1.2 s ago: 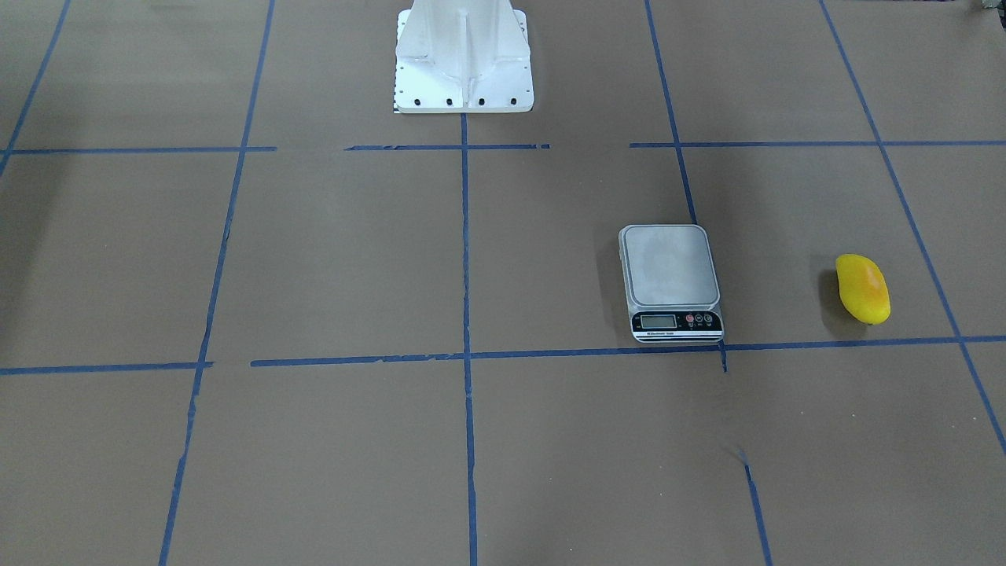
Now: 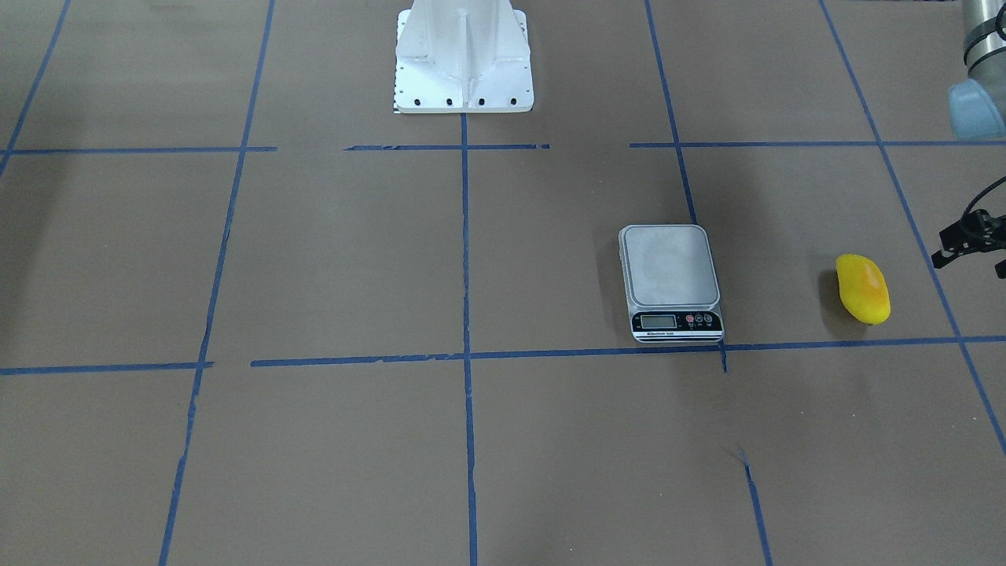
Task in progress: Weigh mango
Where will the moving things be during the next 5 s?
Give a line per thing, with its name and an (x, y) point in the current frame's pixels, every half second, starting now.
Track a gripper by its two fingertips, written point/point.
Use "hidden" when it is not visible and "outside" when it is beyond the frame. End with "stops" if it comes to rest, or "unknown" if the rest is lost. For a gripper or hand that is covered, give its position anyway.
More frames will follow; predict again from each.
yellow mango: (863, 289) (863, 289) (862, 288) (852, 278) (842, 267) (774, 263) (700, 266) (673, 267) stops
robot's left gripper: (988, 275)/(930, 265) (937, 284)/(883, 276) (886, 287)/(836, 282) (862, 283)/(828, 279) (857, 271)/(822, 264) (787, 260)/(752, 256) (704, 263)/(670, 259) (684, 264)/(649, 261) (730, 262)/(676, 261) (941, 264)/(877, 256) outside

